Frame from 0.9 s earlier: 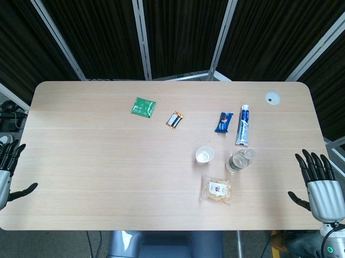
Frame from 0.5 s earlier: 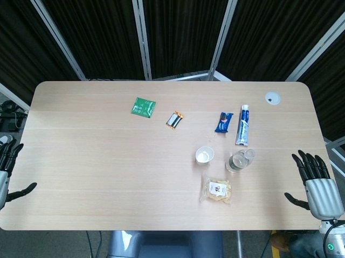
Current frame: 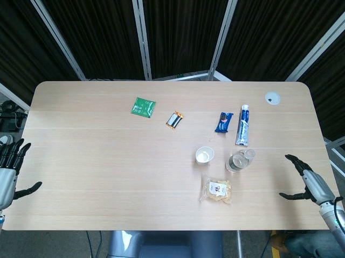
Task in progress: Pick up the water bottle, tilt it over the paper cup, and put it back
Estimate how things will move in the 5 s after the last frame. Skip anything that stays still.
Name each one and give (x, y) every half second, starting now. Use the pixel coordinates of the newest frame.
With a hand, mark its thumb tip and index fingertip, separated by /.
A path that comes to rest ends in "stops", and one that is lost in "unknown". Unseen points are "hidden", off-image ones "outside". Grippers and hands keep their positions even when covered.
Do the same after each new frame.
clear plastic water bottle: (240, 161) (240, 161) (239, 161) (238, 160) (238, 155) (238, 148) (234, 141) (237, 138) (238, 137) (240, 136) (238, 139)
left robot hand: (42, 183)/(31, 144) (40, 178)/(29, 140) (39, 177)/(27, 138) (39, 176)/(27, 138) (39, 176)/(26, 138) (38, 176)/(25, 138) stops
right robot hand: (279, 193)/(285, 156) (254, 182)/(256, 147) (239, 175)/(242, 142) (228, 168)/(231, 142) (226, 160)/(228, 147) (229, 154)/(228, 140) (232, 151)/(225, 132) (233, 149)/(226, 128) (234, 147)/(228, 127) (236, 146)/(229, 125) (234, 148)/(229, 126)

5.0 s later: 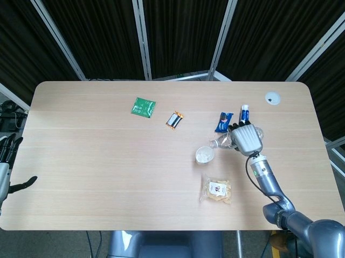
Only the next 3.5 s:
clear plastic water bottle: (238, 139) (236, 143) (237, 153) (237, 152) (238, 151) (240, 154) (244, 158) (245, 159)
left robot hand: (37, 177)/(23, 138) (38, 178)/(24, 138) (39, 178)/(26, 139) (40, 179)/(28, 140) (41, 180)/(29, 140) (41, 180)/(29, 141) (41, 182)/(30, 142) (40, 184)/(27, 144)
right robot hand: (234, 148)/(229, 126) (223, 148)/(226, 133) (225, 156)/(227, 145) (225, 155)/(229, 141) (227, 154)/(234, 130) (227, 160)/(238, 129) (244, 169)/(252, 134) (273, 177)/(285, 141)

